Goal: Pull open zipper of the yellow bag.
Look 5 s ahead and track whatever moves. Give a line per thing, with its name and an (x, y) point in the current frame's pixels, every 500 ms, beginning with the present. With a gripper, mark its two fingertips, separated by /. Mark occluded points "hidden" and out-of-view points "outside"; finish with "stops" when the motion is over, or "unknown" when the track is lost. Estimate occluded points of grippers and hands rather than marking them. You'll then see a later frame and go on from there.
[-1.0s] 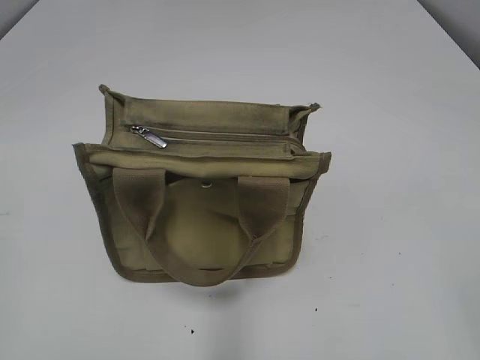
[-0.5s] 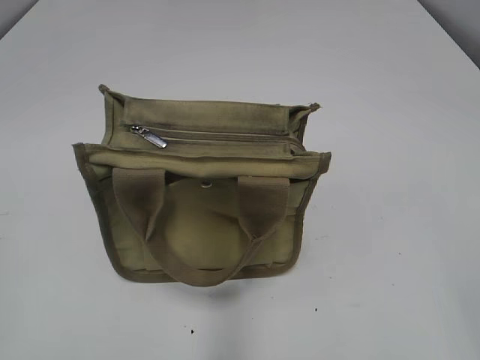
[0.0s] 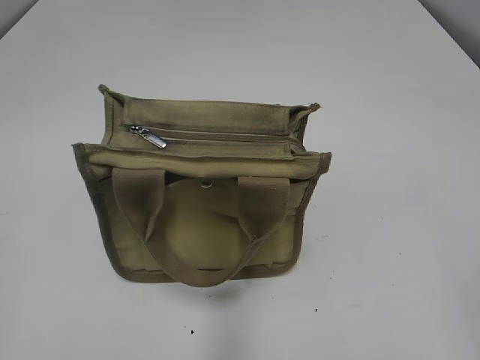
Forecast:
khaki yellow canvas bag: (202, 186) (202, 186) (202, 186) (204, 187) (206, 188) (206, 189) stops
robot's left gripper: outside outside (57, 93)/(74, 79) (127, 112)/(145, 101) (149, 125)/(161, 118) (159, 109)/(159, 109) (160, 113)/(160, 112) (161, 114)/(162, 114) (166, 113)/(166, 113) (163, 110)/(163, 110) (161, 108)/(162, 108)
robot's right gripper: outside outside outside (379, 121)/(409, 93) (193, 111)/(217, 78) (141, 150)/(164, 116) (148, 140)/(160, 122) (160, 152)/(160, 151) (198, 146)/(198, 146) (305, 150)/(305, 150) (348, 150)/(349, 149)

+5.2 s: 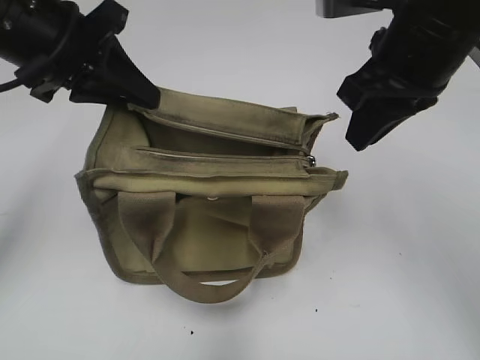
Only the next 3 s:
robot's left gripper: (156, 109)/(160, 107) (30, 84)/(52, 84) outside outside stops
robot's right gripper: (356, 148)/(366, 142) (436, 193)/(471, 176) outside outside stops

